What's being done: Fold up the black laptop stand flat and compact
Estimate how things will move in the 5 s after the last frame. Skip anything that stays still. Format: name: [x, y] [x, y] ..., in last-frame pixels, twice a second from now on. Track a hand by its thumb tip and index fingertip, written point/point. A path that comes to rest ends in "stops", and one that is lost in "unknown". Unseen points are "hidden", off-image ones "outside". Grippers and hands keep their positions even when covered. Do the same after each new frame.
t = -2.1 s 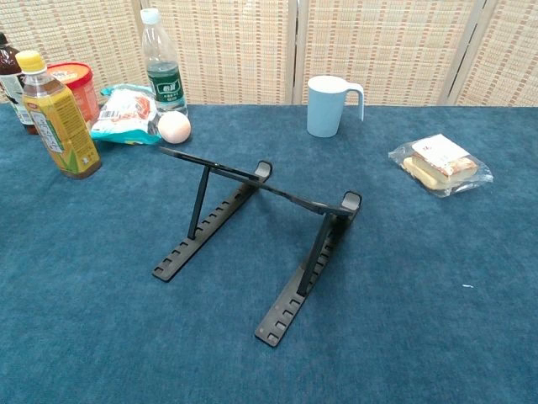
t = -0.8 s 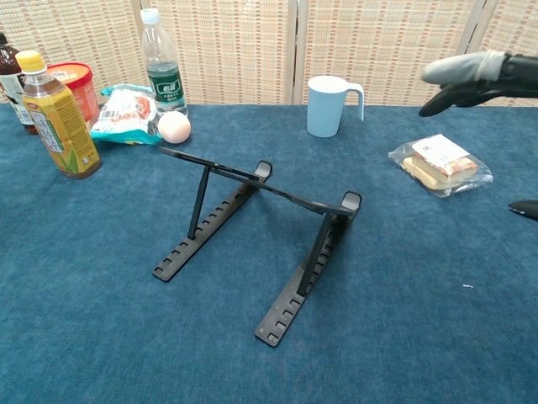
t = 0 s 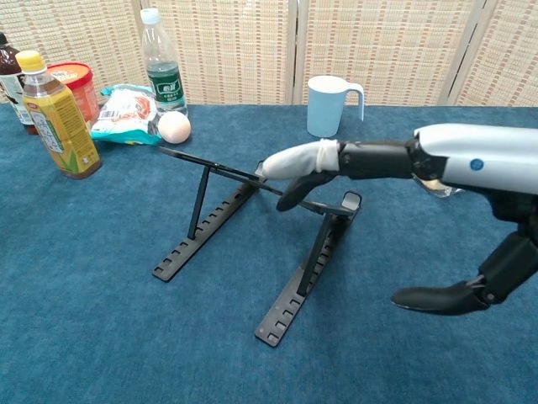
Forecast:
black folding laptop stand: [266, 237] [266, 237] [266, 237] [266, 236] [272, 222] [284, 193] [293, 180] [293, 186] [293, 186] [295, 186] [298, 185]
right robot hand: [393, 299]/[262, 170] [339, 369]/[196, 254] [320, 376]/[202, 280] [295, 350]/[205, 266] [284, 284]/[216, 199] [311, 197]/[264, 110] [343, 172]/[305, 89] [347, 215]/[292, 132] [352, 245]/[293, 170] [347, 246]/[292, 175] [307, 217]/[255, 140]

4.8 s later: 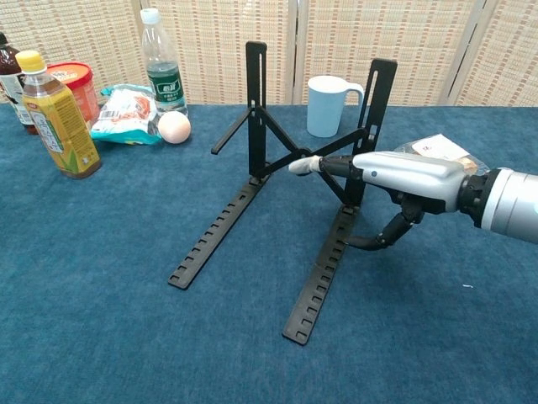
black folding laptop stand: [298, 185] [298, 185] [298, 185] [298, 185] [298, 185] [299, 183] [299, 183] [299, 183] [299, 183] [299, 183] [288, 204]
right robot hand: [342, 241]/[289, 168] [255, 183]/[204, 97] [197, 186]/[153, 98] [199, 210]/[166, 136] [210, 215]/[185, 150] [215, 215]/[192, 151] [203, 178]/[162, 88] [309, 126]/[297, 31] [393, 105]/[390, 6] [390, 123]/[360, 21] [399, 131]/[344, 29]

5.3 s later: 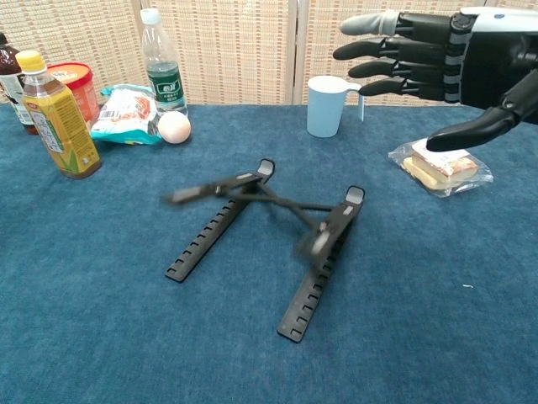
black folding laptop stand: [274, 236] [271, 242] [271, 242] [271, 242] [261, 240] [232, 233] [222, 231] stops
right robot hand: [426, 146]/[340, 28] [434, 171]/[354, 62] [414, 203]/[343, 117] [378, 225]/[313, 154] [345, 223]/[285, 155] [310, 211]/[258, 141] [306, 199]/[257, 125] [311, 193]/[259, 115] [311, 201]/[257, 124] [310, 211]/[256, 137] [303, 217]/[249, 144]
left robot hand: outside [36, 142]/[82, 46] [49, 149]/[95, 53] [54, 159]/[100, 64] [39, 164]/[84, 68] [37, 163]/[82, 70] [78, 173]/[123, 94] [114, 199]/[156, 126] [129, 221]/[167, 150] [140, 233]/[175, 163] [147, 235]/[181, 165]

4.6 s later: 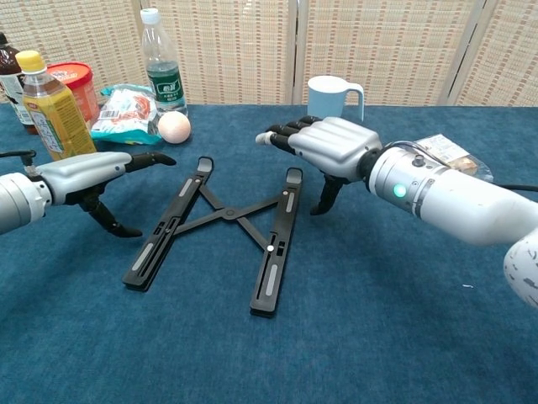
black folding laptop stand: [222, 231] [222, 231] [215, 238] [208, 245] [201, 250] stops
right robot hand: [310, 213]/[256, 140] [301, 218]/[247, 146] [288, 217]/[235, 141] [271, 215]/[218, 136] [255, 214]/[200, 133] [250, 218]/[188, 137] [261, 235]/[175, 169] [267, 272]/[159, 235] [257, 279]/[150, 252] [245, 280]/[142, 256] [234, 274]/[141, 253]
left robot hand: [142, 233]/[177, 163] [149, 236]/[182, 166] [151, 238]/[186, 169] [155, 239]/[193, 170] [160, 239]/[199, 168] [152, 230]/[187, 156] [105, 206]/[134, 129] [79, 198]/[105, 120] [73, 197]/[96, 119] [69, 196]/[90, 119] [69, 196]/[90, 119]

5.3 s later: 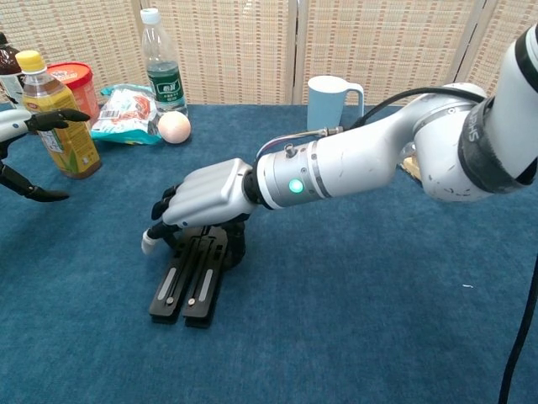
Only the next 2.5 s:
right robot hand: [225, 266]/[146, 252] [218, 258]/[152, 250] [236, 231]/[154, 196] [382, 157]/[334, 90] [536, 160]/[509, 69] outside
left robot hand: [70, 196]/[91, 119] [72, 194]/[93, 114] [74, 184]/[97, 103] [29, 179]/[57, 93] outside outside

